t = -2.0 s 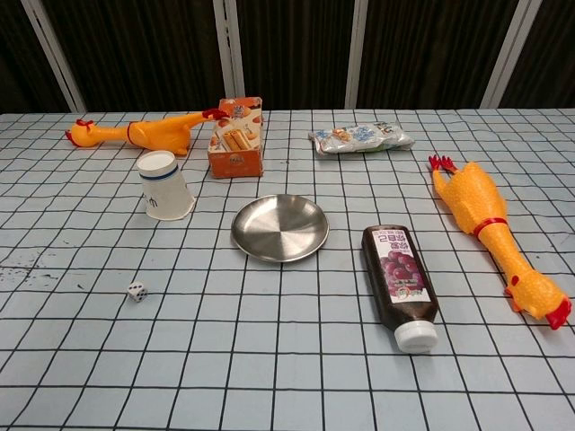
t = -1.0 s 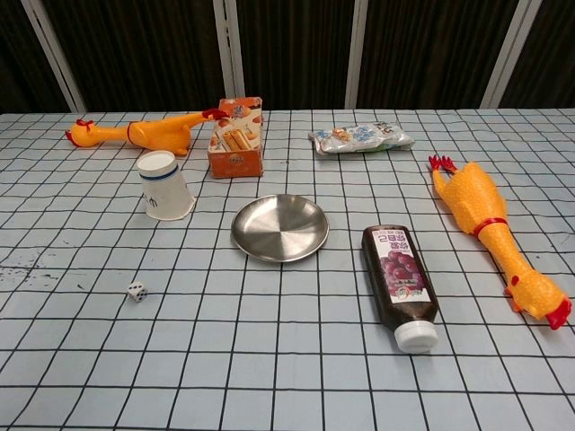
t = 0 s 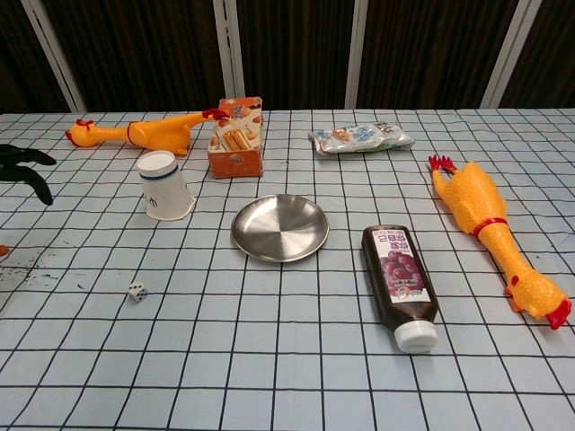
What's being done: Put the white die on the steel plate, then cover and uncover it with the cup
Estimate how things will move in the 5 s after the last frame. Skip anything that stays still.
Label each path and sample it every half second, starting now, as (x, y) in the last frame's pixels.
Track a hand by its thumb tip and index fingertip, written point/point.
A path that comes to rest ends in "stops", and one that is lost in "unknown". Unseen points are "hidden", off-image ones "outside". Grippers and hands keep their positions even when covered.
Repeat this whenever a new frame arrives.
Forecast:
robot hand with orange thumb: (7, 250)/(49, 202) (86, 293)/(128, 245) (111, 304)/(149, 261) (131, 304)/(164, 269) (130, 309)/(153, 283) (137, 304)/(155, 285) (132, 300)/(152, 280) (133, 301)/(154, 281) (129, 298)/(146, 280) (130, 299)/(146, 281) (128, 298)/(141, 282)

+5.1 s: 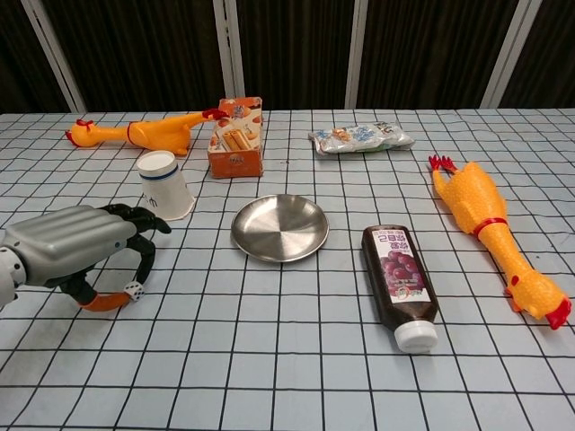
white die: (135, 291) (146, 281) (200, 230) (252, 217) (272, 220) (281, 219) stops
robot hand with orange thumb: (128, 297)/(139, 283) (139, 286)/(150, 272) (194, 237)/(204, 220) (247, 224)/(255, 208) (267, 227)/(275, 211) (277, 223)/(293, 190) (258, 206)/(287, 141) (146, 142)/(176, 81) (89, 132)/(104, 88) (137, 126)/(146, 92) (146, 156)/(156, 113)

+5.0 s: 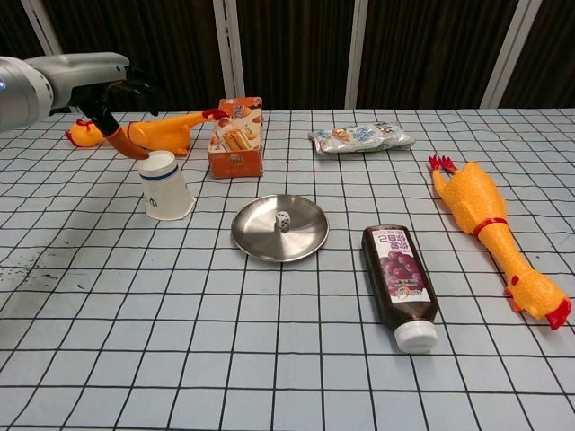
robot hand with orange thumb: (146, 156)/(156, 113) (137, 173)/(149, 129) (145, 185)/(156, 141) (156, 188)/(166, 148) (155, 180)/(162, 148) (156, 183)/(161, 151) (159, 179)/(164, 151) (154, 178)/(160, 151) (154, 178)/(159, 152) (152, 178)/(155, 153) (155, 170)/(158, 145)

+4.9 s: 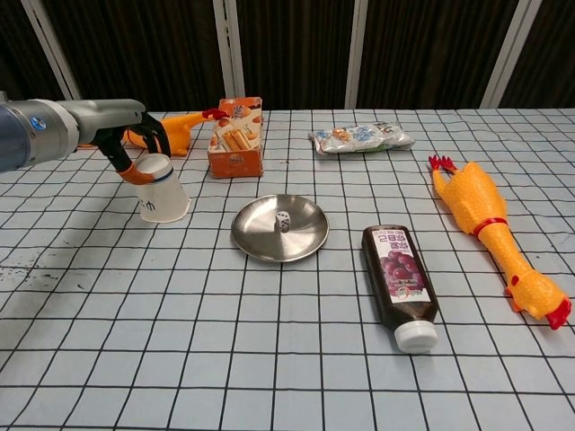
white paper cup: (161, 189) (174, 158) (233, 158) (275, 186) (282, 200) (286, 205) (300, 212) (314, 227) (296, 215) (304, 220) (317, 231)
round steel plate: (279, 228) (279, 228) (279, 228) (279, 228) (279, 228) (280, 228) (288, 230) (300, 243) (295, 239) (297, 240) (307, 251)
robot hand with orange thumb: (152, 179)/(155, 154) (162, 147)/(166, 120) (220, 145)/(223, 118) (269, 173)/(269, 146) (280, 189)/(277, 162) (288, 195)/(285, 167) (308, 204)/(305, 174) (318, 216)/(316, 187) (298, 206)/(297, 177) (311, 212)/(310, 181) (319, 219)/(318, 190)

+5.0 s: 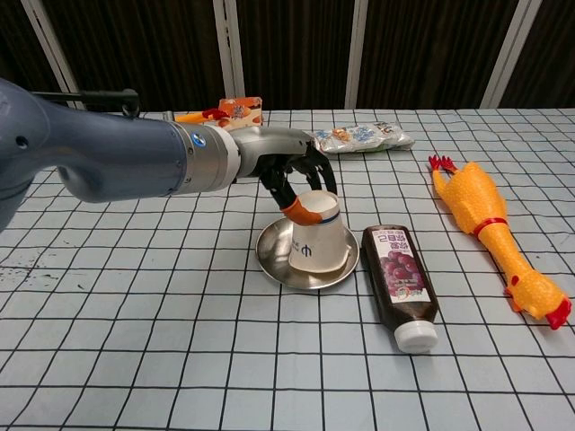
white paper cup: (318, 232) (300, 221) (308, 228) (297, 222) (302, 224) (305, 229) (304, 229) (292, 224) (284, 215) (308, 212) (271, 124)
round steel plate: (307, 252) (298, 244) (301, 246) (300, 244) (303, 248) (301, 247) (302, 248) (299, 247) (286, 242) (279, 238) (279, 238)
robot hand with orange thumb: (320, 219)/(318, 190) (304, 213)/(303, 182) (314, 219)/(312, 188) (303, 213)/(299, 183) (307, 216)/(303, 185) (314, 224)/(308, 190) (313, 222)/(303, 190) (301, 217)/(290, 185) (295, 211)/(283, 177) (317, 208)/(305, 171) (272, 113)/(258, 75)

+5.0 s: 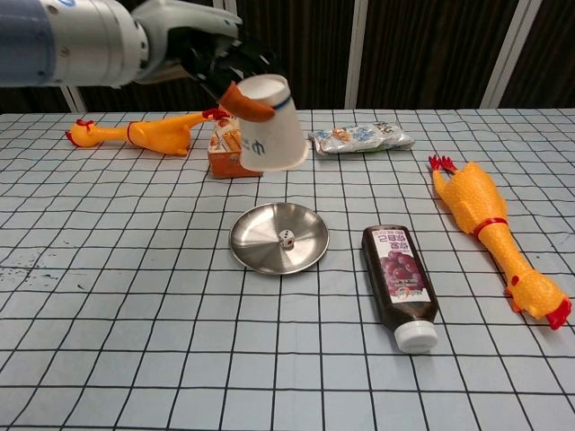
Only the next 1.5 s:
white paper cup: (271, 124) (145, 137) (177, 179) (178, 186)
robot hand with orange thumb: (272, 113)/(258, 75) (146, 130)/(126, 98) (178, 172)/(166, 142) (178, 181)/(169, 151)

